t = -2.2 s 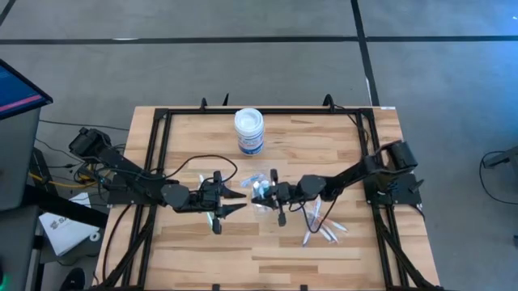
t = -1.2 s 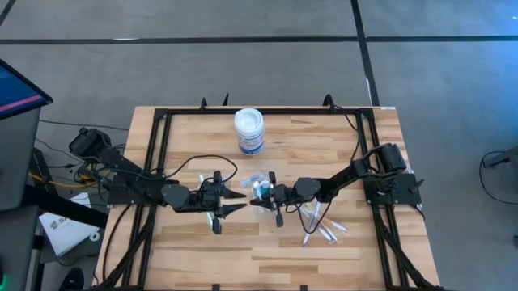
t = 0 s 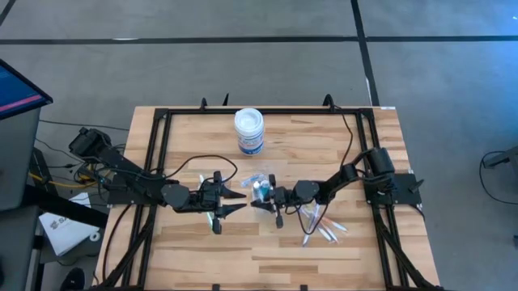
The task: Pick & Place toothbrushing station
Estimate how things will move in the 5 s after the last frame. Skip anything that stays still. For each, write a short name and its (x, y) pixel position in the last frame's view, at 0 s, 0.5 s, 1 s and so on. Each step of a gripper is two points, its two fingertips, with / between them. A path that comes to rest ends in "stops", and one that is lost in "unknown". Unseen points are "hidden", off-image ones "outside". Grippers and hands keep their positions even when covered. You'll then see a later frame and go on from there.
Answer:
wrapped blue toothbrush: (261, 205) (266, 207) (270, 209) stops
robot's right gripper: (251, 205)/(251, 204) (252, 211)/(251, 206) (253, 213)/(251, 203) (254, 212)/(252, 201) (260, 207)/(257, 195) (266, 205)/(264, 194) (283, 208)/(279, 198) (301, 213)/(299, 204) (314, 214)/(314, 207) (317, 213)/(319, 208) (321, 209)/(324, 204)

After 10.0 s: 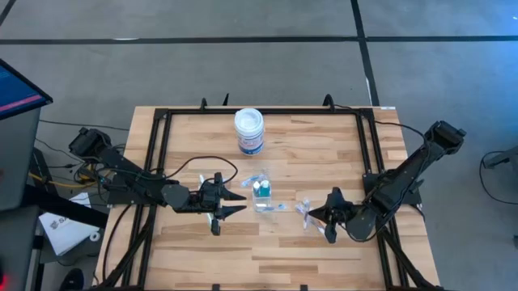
wrapped purple toothbrush: (307, 214) (304, 212) (299, 209) (292, 204) (286, 200) (278, 195) (270, 191) (268, 190) (268, 189) (264, 209) (259, 233)
robot's left gripper: (247, 199)/(247, 206) (247, 199)/(247, 206) (251, 198)/(252, 205) (261, 197)/(261, 204) (261, 196)/(261, 203) (263, 189)/(263, 195) (266, 186)/(265, 193) (267, 187)/(266, 193) (268, 183)/(267, 190) (270, 178)/(269, 185) (276, 181)/(275, 187)
robot's right gripper: (309, 213)/(309, 213) (307, 212)/(307, 212) (304, 209)/(304, 209) (301, 205)/(301, 205) (291, 199)/(291, 199) (282, 193)/(282, 193) (273, 189)/(273, 189) stops

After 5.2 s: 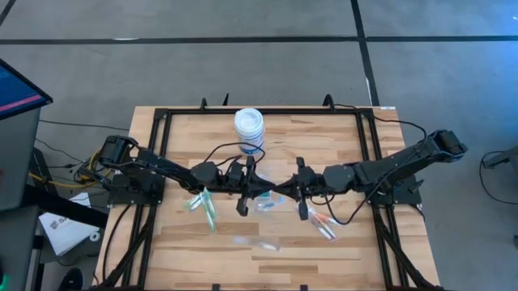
wrapped purple toothbrush: (257, 243) (251, 259) stops
robot's left gripper: (276, 185)/(276, 185) (271, 206)/(270, 209) (259, 245)/(258, 246) (247, 261)/(246, 261) (242, 268)/(242, 268) (241, 260)/(241, 260) (235, 262)/(235, 263) (232, 259)/(233, 265) (230, 262)/(231, 268) stops
robot's right gripper: (273, 190)/(273, 190) (277, 201)/(277, 201) (280, 207)/(280, 207) stops

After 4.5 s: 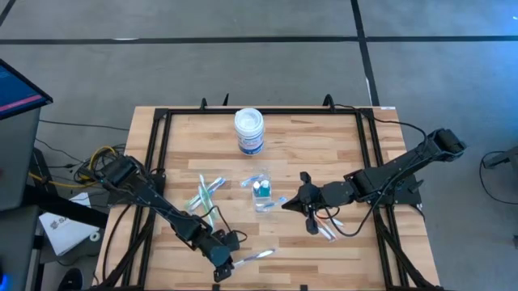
wrapped purple toothbrush: (251, 259) (252, 262) (256, 266) (262, 264) (270, 253) (277, 242) stops
robot's left gripper: (231, 263)/(232, 269) (231, 264)/(232, 269) (234, 270)/(234, 271) (239, 267)/(239, 269) (247, 255)/(247, 257) (252, 247)/(252, 249) stops
robot's right gripper: (282, 207)/(282, 207) (283, 207)/(283, 207) (283, 207)/(283, 207) (284, 212)/(284, 212) (285, 217)/(285, 217) (287, 226)/(287, 226) (294, 230)/(294, 230) (285, 243)/(285, 243) (279, 247)/(279, 247) (279, 248)/(279, 247) (280, 249)/(278, 243)

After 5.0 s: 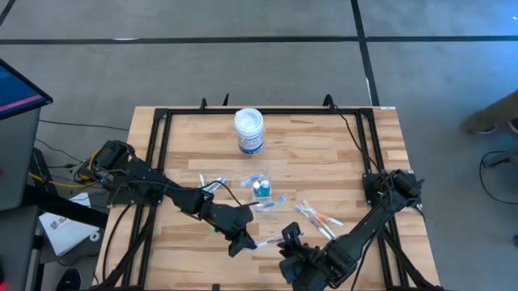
robot's left gripper: (255, 246)/(255, 247) (255, 246)/(255, 247) (255, 246)/(255, 248) (255, 246)/(255, 248) (255, 246)/(255, 248) (255, 246)/(255, 248) (255, 246)/(255, 248) (255, 246)/(256, 248) (254, 251)/(254, 253) (251, 258)/(251, 260) (249, 261)/(249, 263)
robot's right gripper: (280, 249)/(278, 243) (279, 247)/(276, 238) (277, 245)/(274, 234) (275, 244)/(272, 233) (272, 242)/(270, 233) (270, 243)/(268, 236) (269, 244)/(268, 241) (272, 248)/(272, 247) (271, 249)/(271, 248) (269, 240)/(269, 240) (270, 235)/(270, 235)

